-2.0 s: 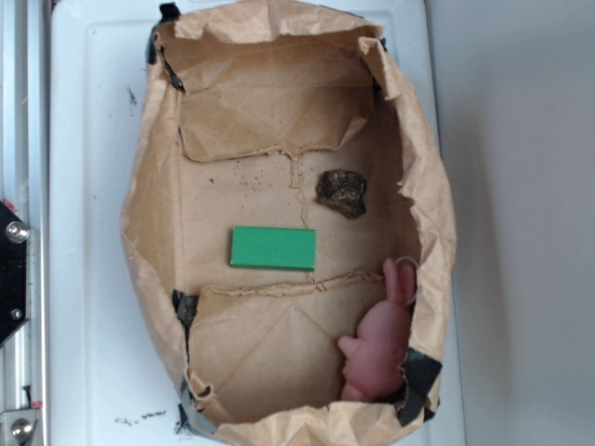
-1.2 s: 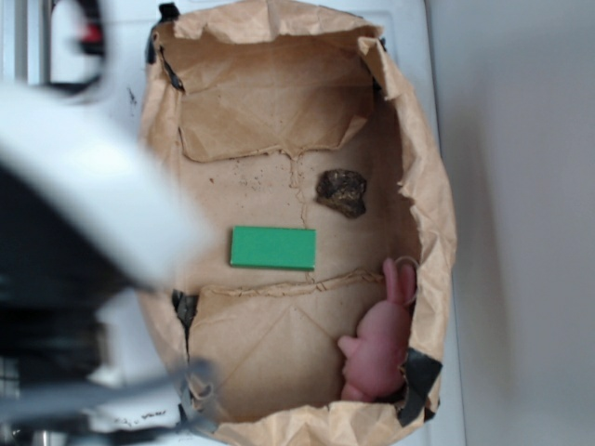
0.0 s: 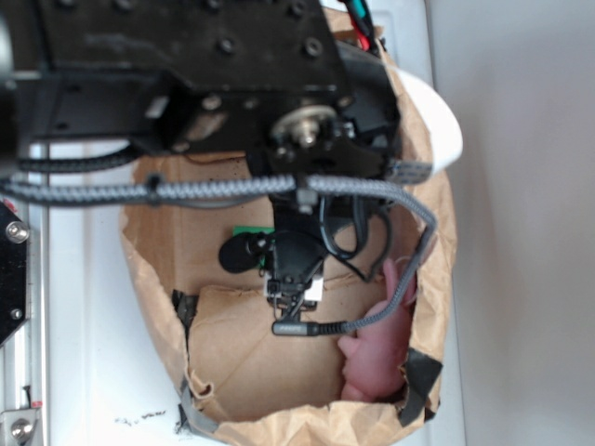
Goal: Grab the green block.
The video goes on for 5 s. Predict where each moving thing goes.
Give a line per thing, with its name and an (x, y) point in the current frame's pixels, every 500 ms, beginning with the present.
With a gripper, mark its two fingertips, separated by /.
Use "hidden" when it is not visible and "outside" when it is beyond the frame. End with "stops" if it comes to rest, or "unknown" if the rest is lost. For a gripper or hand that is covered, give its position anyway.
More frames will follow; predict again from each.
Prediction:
black robot gripper: (291, 290)/(297, 186) (288, 293)/(295, 188) (271, 306)/(285, 198) (275, 316)/(295, 207) (295, 318)/(316, 212) (307, 317)/(328, 214) (307, 314)/(328, 209) (297, 309)/(314, 199) (288, 305)/(303, 197) (286, 301)/(300, 195) (273, 280)/(282, 182)

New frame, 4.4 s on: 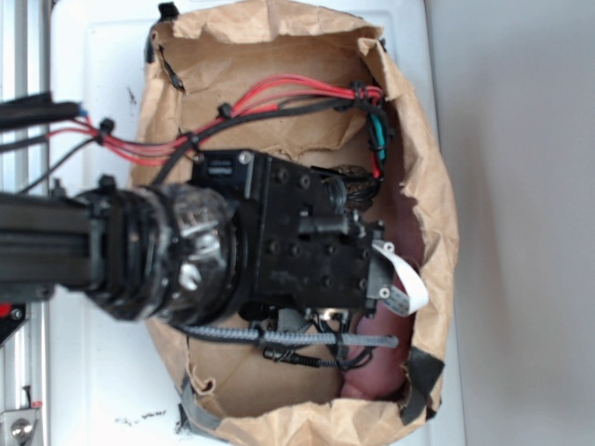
black robot gripper: (288, 305)/(303, 197) (275, 284)/(285, 185) (263, 264)/(267, 172) (262, 261)/(261, 167) (269, 270)/(258, 167) (271, 272)/(251, 168) (273, 269)/(248, 168) (274, 265)/(244, 169) (269, 256)/(242, 176) (263, 246)/(240, 184) (230, 256)/(215, 197)

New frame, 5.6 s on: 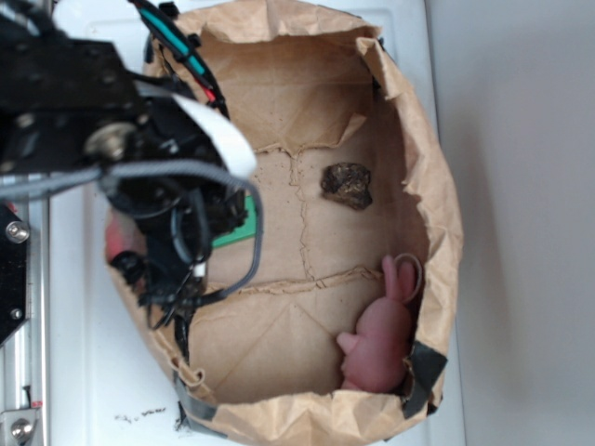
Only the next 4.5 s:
green block: (221, 225) (221, 225) hidden (216, 227) (216, 227) (216, 227) (216, 227) (215, 226) (213, 221) (192, 230)
black robot gripper: (181, 274)/(177, 214) (150, 297)/(146, 210) (181, 299)/(178, 197) (250, 280)/(241, 177) (265, 273)/(253, 172) (263, 271)/(249, 172) (265, 267)/(247, 174) (268, 252)/(250, 185) (260, 237)/(244, 189) (240, 246)/(227, 197)

